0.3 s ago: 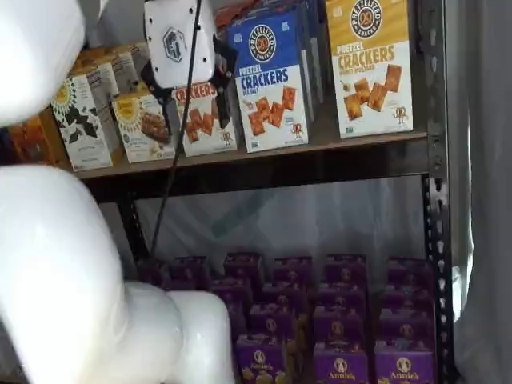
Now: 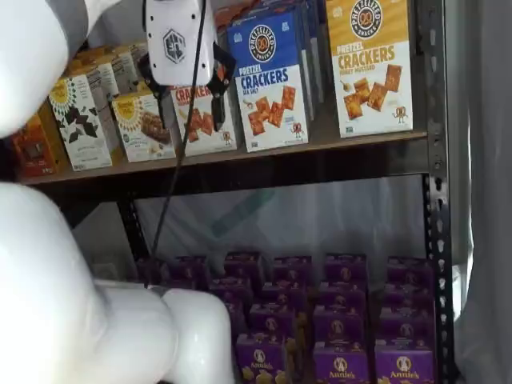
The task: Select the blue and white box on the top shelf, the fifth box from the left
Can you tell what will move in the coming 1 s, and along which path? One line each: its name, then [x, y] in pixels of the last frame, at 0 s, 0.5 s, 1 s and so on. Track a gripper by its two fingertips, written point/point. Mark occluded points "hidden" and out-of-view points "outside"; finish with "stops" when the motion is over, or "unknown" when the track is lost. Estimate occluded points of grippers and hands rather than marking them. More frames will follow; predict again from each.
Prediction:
white gripper with black fingers: [164, 129]/[217, 131] [178, 128]/[229, 126] [202, 101]/[250, 94]

